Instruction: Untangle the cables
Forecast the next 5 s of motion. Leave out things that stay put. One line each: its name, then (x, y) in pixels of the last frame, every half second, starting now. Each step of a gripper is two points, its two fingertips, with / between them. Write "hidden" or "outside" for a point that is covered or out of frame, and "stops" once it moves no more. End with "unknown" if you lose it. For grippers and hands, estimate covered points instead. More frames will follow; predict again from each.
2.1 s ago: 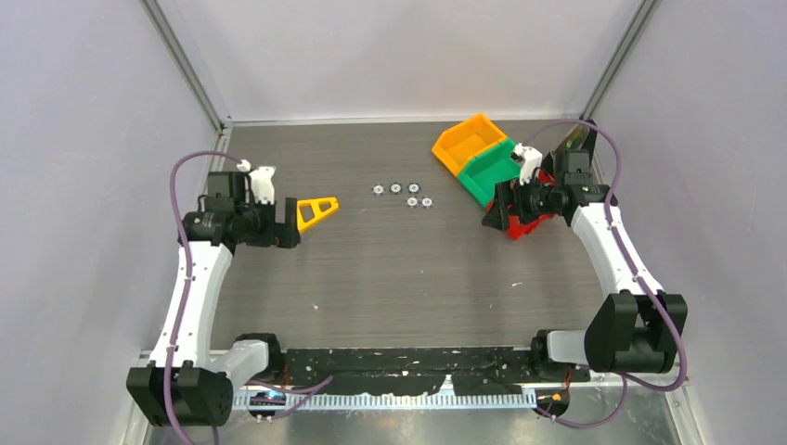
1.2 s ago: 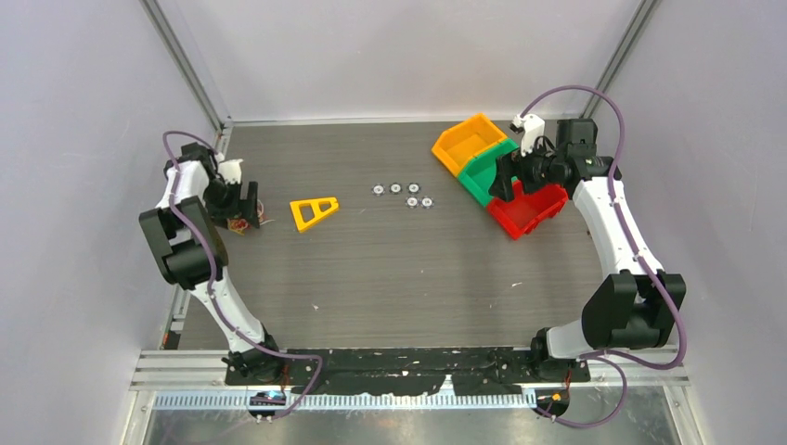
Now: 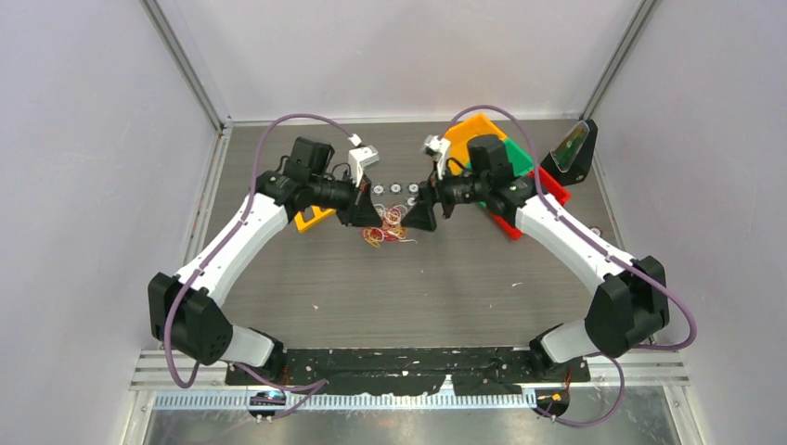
red cable: (389, 229) (389, 221) (424, 218) (398, 243) (419, 239) (435, 227) (467, 225) (476, 227) (455, 227) (429, 224) (404, 221)
red cable: (384, 231) (386, 223) (401, 226) (392, 235) (389, 228) (368, 228) (348, 231) (346, 238) (346, 249) (345, 259) (343, 270)
yellow cable: (385, 230) (386, 219) (417, 209) (393, 227) (393, 220) (377, 227) (340, 243) (314, 257) (316, 264) (325, 269) (335, 274)
yellow cable: (385, 231) (385, 221) (416, 212) (393, 229) (393, 222) (375, 229) (336, 244) (311, 258) (313, 265) (323, 270) (333, 275)
white cable: (392, 222) (395, 215) (426, 207) (402, 221) (408, 215) (401, 220) (379, 227) (370, 239) (367, 248) (365, 253) (363, 259)
robot's left gripper: (382, 222)/(383, 222) (367, 201)/(367, 201) (322, 216)/(333, 226) (382, 213)/(393, 230) (373, 223)/(374, 223) (317, 231)/(318, 231) (279, 248)/(280, 248) (261, 262)/(261, 262) (278, 254)/(278, 254) (332, 212)/(347, 236) (399, 225)/(400, 228)
robot's right gripper: (403, 222)/(415, 201) (401, 219)/(402, 218) (432, 219)/(433, 216) (404, 234)/(405, 229) (423, 221)/(424, 218) (456, 213)/(458, 210) (467, 206)/(468, 204) (484, 215)/(485, 213) (473, 218)/(474, 217) (425, 220)/(425, 218) (405, 221)/(405, 219)

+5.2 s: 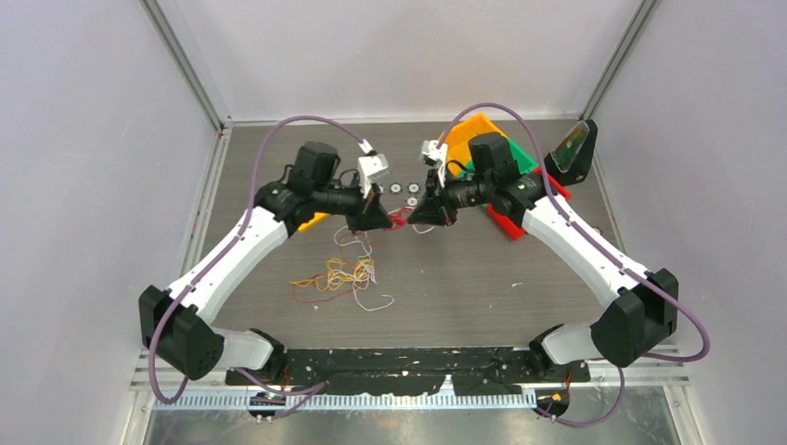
red cable: (396, 220) (347, 232) (338, 230) (356, 217) (376, 208) (394, 204) (394, 203) (392, 202) (389, 215) (382, 214) (391, 213)
red cable: (343, 273) (327, 276) (322, 276) (323, 272) (323, 276) (322, 284) (333, 291) (348, 301) stops
white cable: (363, 261) (355, 262) (353, 260) (356, 254) (362, 248) (369, 242) (368, 247) (366, 254) (364, 253) stops
robot's left gripper: (391, 221)/(391, 222) (322, 222)/(323, 223) (352, 228)/(352, 229) (368, 217)/(368, 218) (315, 243)/(315, 244) (289, 264)/(289, 265) (279, 265)/(280, 267) (344, 196)/(356, 225) (393, 206)/(393, 206) (367, 201)/(367, 201) (382, 186)/(382, 187)
robot's right gripper: (411, 218)/(411, 217) (473, 196)/(473, 196) (416, 228)/(424, 202) (390, 203)/(390, 201) (441, 177)/(442, 176) (453, 172)/(454, 171) (454, 176)/(455, 175) (413, 190)/(413, 189) (402, 199)/(403, 195) (447, 210)/(452, 199) (377, 223)/(385, 188)

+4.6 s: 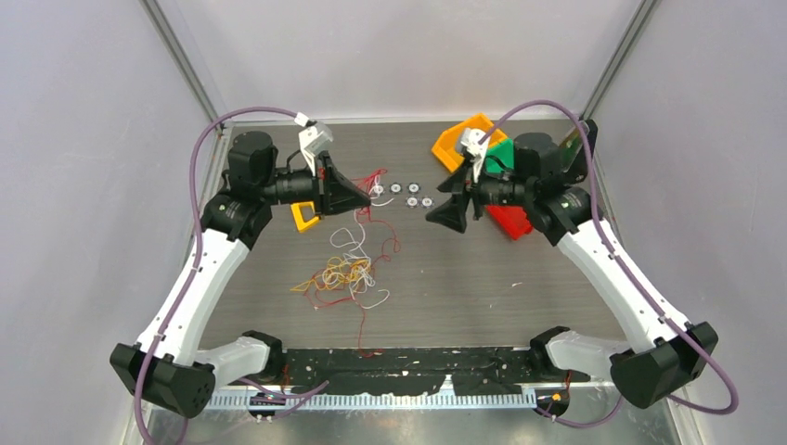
red cable: (379, 211) (396, 214) (402, 224) (440, 232) (438, 213) (423, 210) (411, 217) (411, 216) (409, 175) (437, 146) (488, 116)
white cable: (362, 252) (359, 252) (350, 249) (345, 263) (342, 274) stops
robot's left gripper: (371, 198)/(371, 199) (381, 186)/(382, 187) (341, 181)/(341, 182) (314, 202)/(315, 203) (304, 211)/(326, 236) (394, 190)/(401, 228) (385, 195)/(390, 234) (392, 200)/(392, 211) (341, 239)/(341, 240) (327, 249)/(328, 249) (338, 194)/(355, 228)
robot's right gripper: (426, 216)/(437, 189) (375, 202)/(377, 198) (424, 220)/(424, 219) (448, 228)/(449, 227) (439, 158)/(440, 157) (409, 160)/(409, 159) (401, 164)/(401, 163) (399, 166)/(400, 165) (444, 101)/(445, 100) (495, 55)/(496, 54) (508, 36)/(509, 36)

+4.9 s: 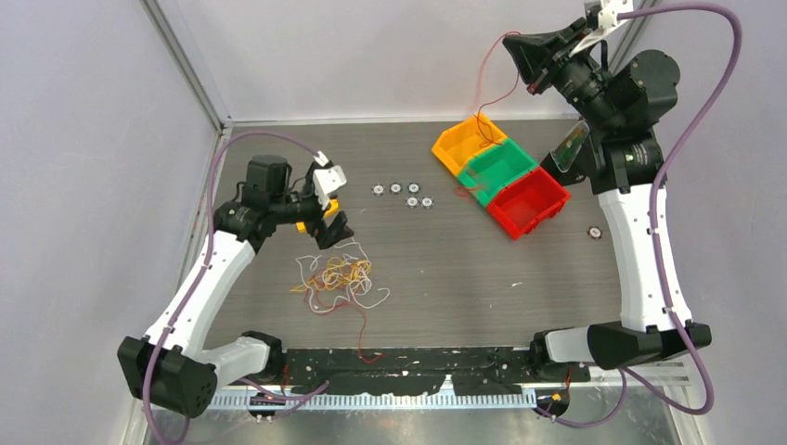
red cable: (487, 116) (496, 116) (518, 144) (524, 170) (529, 196) (526, 205) (525, 207) (525, 207) (525, 207) hidden hidden
red cable: (347, 307) (347, 307) (347, 307) (347, 307) (347, 307) (347, 307) (347, 307) (347, 307) (347, 307) (347, 307) (361, 288)
yellow cable: (338, 274) (338, 274) (338, 274) (338, 274) (338, 274) (338, 274) (338, 274) (338, 274) (338, 274) (338, 274) (348, 245)
yellow cable: (336, 277) (336, 277) (336, 277) (336, 277) (336, 277) (336, 277) (336, 277) (336, 277) (336, 277) (336, 277) (347, 247)
white cable: (342, 277) (342, 277) (342, 277) (342, 277) (342, 277) (342, 277) (342, 277) (342, 277) (342, 277) (342, 277) (347, 250)
robot's left gripper: (337, 198)/(354, 231) (337, 192)/(357, 222) (337, 193)/(357, 222) (338, 194)/(358, 223) (334, 200)/(355, 227) (325, 207)/(347, 233) (319, 212)/(343, 237) (319, 236)/(338, 255) (305, 248)/(323, 255) (299, 250)/(319, 256) (304, 220)/(327, 239)
robot's right gripper: (508, 37)/(509, 36) (530, 45)/(531, 45) (541, 79)/(542, 78) (561, 116)/(562, 116) (560, 147)/(560, 146) (536, 189)/(539, 188) (547, 195)/(555, 189) (508, 174)/(533, 156) (404, 237)/(418, 222) (353, 255)/(365, 247) (348, 225)/(348, 224)

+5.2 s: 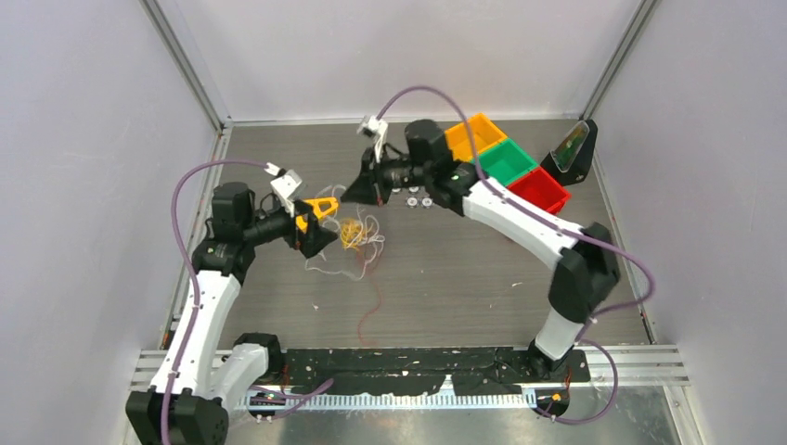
red cable: (368, 280) (377, 214) (373, 200) (396, 206) (413, 225) (400, 227) (402, 231) (388, 233) (385, 242) (392, 253) (392, 251)
yellow cable: (352, 232) (358, 183) (361, 174) (379, 176) (404, 161) (393, 184) (390, 194) (372, 192) (373, 211) (384, 229) (384, 225)
yellow cable: (352, 235) (361, 185) (363, 178) (382, 186) (409, 173) (393, 196) (391, 206) (377, 204) (374, 223) (387, 242) (387, 238)
white cable: (349, 238) (362, 198) (362, 188) (383, 161) (398, 168) (386, 179) (390, 187) (385, 209) (385, 225) (387, 244) (390, 242)
robot's left gripper: (315, 209)/(338, 233) (341, 180)/(363, 201) (345, 165)/(363, 185) (332, 225)/(333, 226) (348, 156)/(366, 186) (383, 158)/(395, 180) (374, 187)/(374, 188) (352, 174)/(352, 175) (359, 191)/(359, 192) (366, 204)/(366, 206) (366, 204)/(367, 205)
robot's right gripper: (342, 200)/(342, 200) (334, 156)/(334, 156) (335, 144)/(335, 143) (383, 61)/(384, 60) (386, 72)/(386, 72) (371, 97)/(372, 97) (392, 98)/(392, 97) (427, 195)/(438, 187) (409, 188)/(412, 161) (382, 193)/(382, 176) (378, 200)/(377, 190)

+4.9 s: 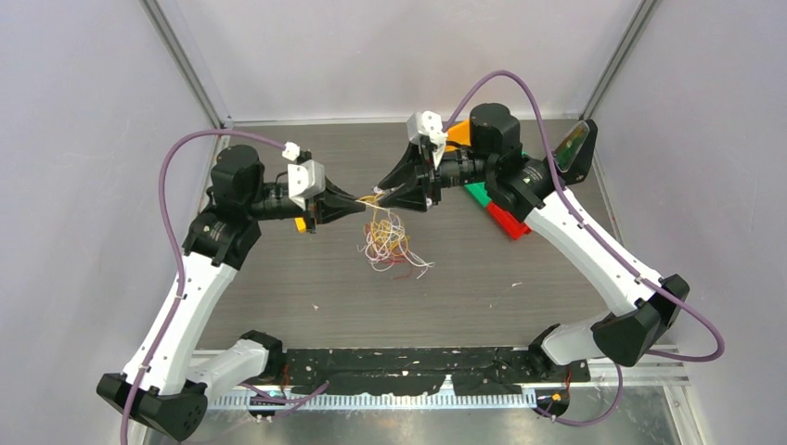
red cable: (392, 252) (391, 247) (383, 249) (363, 265) (355, 272) stops
yellow cable: (385, 227) (379, 210) (368, 164) (388, 105) (489, 71) (486, 95) (474, 104) (489, 94) (507, 82) (492, 107) (483, 120)
yellow cable: (387, 240) (384, 228) (379, 227) (347, 249) (322, 263) (312, 262) stops
white cable: (390, 243) (389, 237) (381, 246) (354, 255) (341, 271) stops
robot's left gripper: (366, 204)/(366, 205) (355, 187)/(367, 226) (380, 172)/(391, 192) (341, 233)/(344, 236) (314, 252)/(321, 259) (299, 211)/(325, 229) (299, 200)/(325, 216) (295, 201)/(323, 217) (297, 200)/(324, 214) (296, 200)/(323, 216) (292, 206)/(320, 222)
robot's right gripper: (379, 203)/(378, 187) (373, 176)/(373, 175) (360, 128)/(360, 127) outside outside (510, 16)/(511, 15) (495, 31)/(496, 30) (510, 18)/(511, 17) (528, 5)/(529, 5) (498, 82)/(499, 82) (486, 118)/(487, 118)

